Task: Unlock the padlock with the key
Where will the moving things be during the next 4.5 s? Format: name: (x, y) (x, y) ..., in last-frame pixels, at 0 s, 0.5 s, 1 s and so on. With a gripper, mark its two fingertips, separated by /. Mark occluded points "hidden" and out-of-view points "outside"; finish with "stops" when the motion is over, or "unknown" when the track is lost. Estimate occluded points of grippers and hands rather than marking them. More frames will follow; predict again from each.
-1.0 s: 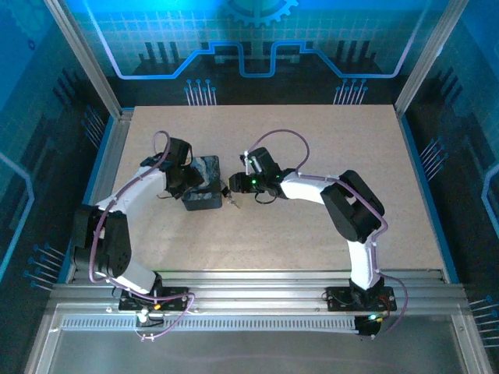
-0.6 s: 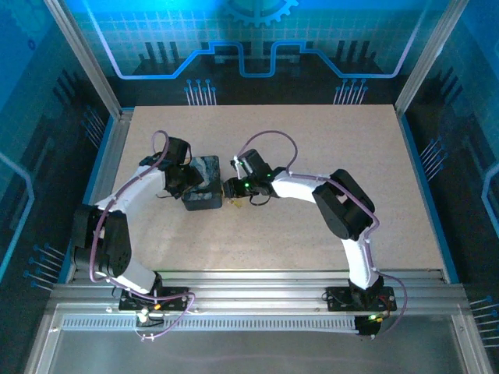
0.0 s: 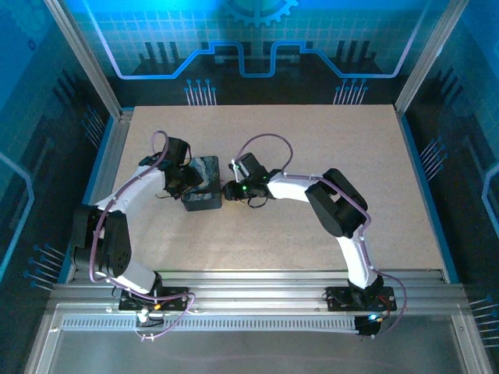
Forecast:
blue painted tin box: (201, 183) (199, 183) (200, 183) (204, 182) (228, 178) (240, 174) stops
small black padlock with keys: (226, 191) (224, 189) (225, 187) (228, 183) (252, 181) (263, 177) (263, 173) (269, 172) (276, 174) (283, 176)
robot's left gripper: (184, 191)/(197, 183) (182, 192)/(195, 184) (183, 192)/(196, 185) (184, 192)/(197, 185) (189, 197)/(202, 189) (204, 184)/(218, 176) (220, 176)/(232, 172) (218, 177)/(231, 172) (183, 171)/(206, 161) (158, 182)/(184, 180)
robot's right gripper: (226, 193)/(233, 192) (225, 190)/(226, 190) (228, 189)/(229, 189) (226, 179)/(226, 179) (266, 183)/(266, 183) (262, 178)/(262, 178) (264, 172)/(264, 172) (275, 169)/(278, 170) (289, 174)/(315, 177) (324, 168)/(350, 171)

